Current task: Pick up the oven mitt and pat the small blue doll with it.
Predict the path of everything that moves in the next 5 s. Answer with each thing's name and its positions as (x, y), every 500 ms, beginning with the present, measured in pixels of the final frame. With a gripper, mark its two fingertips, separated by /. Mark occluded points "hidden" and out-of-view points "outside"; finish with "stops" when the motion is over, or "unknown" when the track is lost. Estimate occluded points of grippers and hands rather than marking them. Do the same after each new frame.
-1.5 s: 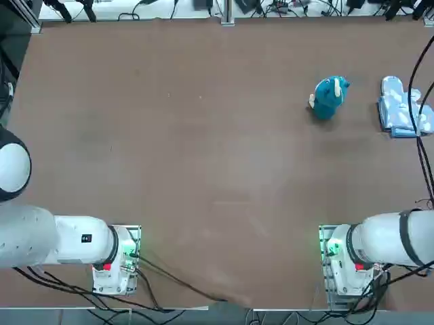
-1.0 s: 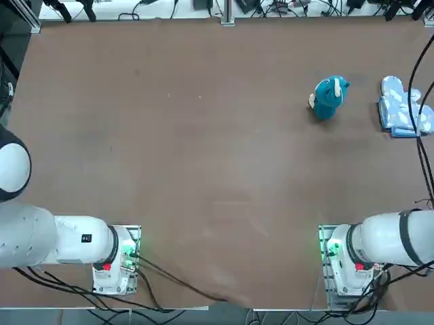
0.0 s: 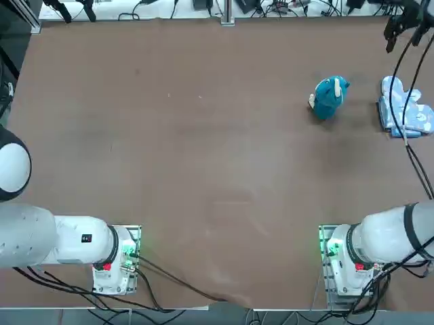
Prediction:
right gripper: (389, 52)/(414, 45) (385, 75)/(409, 69) (381, 99)/(404, 92) (379, 107)/(400, 101) (379, 111)/(399, 105) (381, 113)/(399, 107) (382, 113)/(397, 108) (384, 114)/(396, 110) (388, 113)/(392, 111) (390, 111)/(393, 109) (393, 100)/(397, 99)

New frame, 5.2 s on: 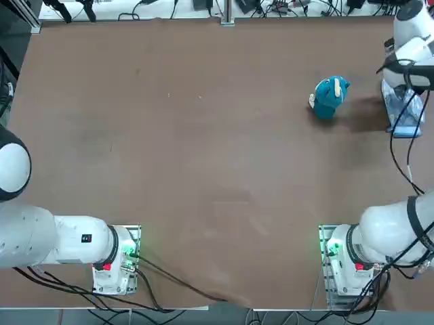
light blue patterned oven mitt: (403, 102) (403, 97) (392, 92) (374, 80) (360, 64) (356, 46) (374, 50) (369, 58) (359, 60) (367, 55) (377, 69)
right gripper: (397, 90)/(401, 89) (402, 82)/(406, 83) (398, 75)/(401, 77) (383, 65)/(387, 67) (369, 49)/(373, 51) (366, 31)/(370, 33) (381, 32)/(385, 35) (377, 39)/(381, 42) (370, 41)/(374, 44) (379, 37)/(383, 41) (384, 49)/(389, 52)

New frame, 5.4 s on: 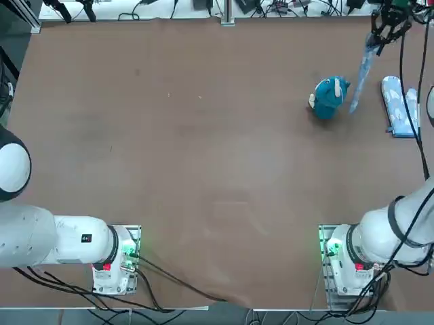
light blue patterned oven mitt: (364, 71) (368, 67) (378, 64) (422, 81) hidden (433, 100) (428, 105) (418, 110) (412, 110) (408, 111) (406, 111)
right gripper: (374, 52)/(378, 56) (379, 49)/(383, 52) (391, 46)/(395, 49) (430, 58)/(433, 60) outside outside (423, 93)/(426, 94) (408, 97)/(412, 97) (394, 102)/(402, 100) (380, 106)/(395, 99) (375, 82)/(396, 75)

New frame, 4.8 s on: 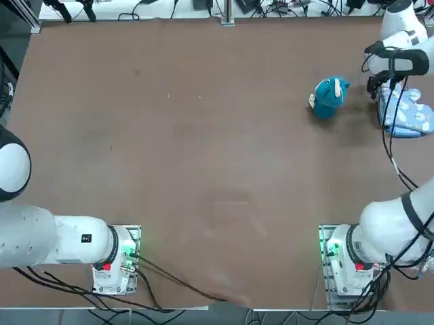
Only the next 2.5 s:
right gripper: (373, 99)/(393, 91) (376, 66)/(399, 60) (379, 30)/(401, 32) (387, 9)/(411, 9) (389, 7)/(414, 9) (388, 11)/(415, 12)

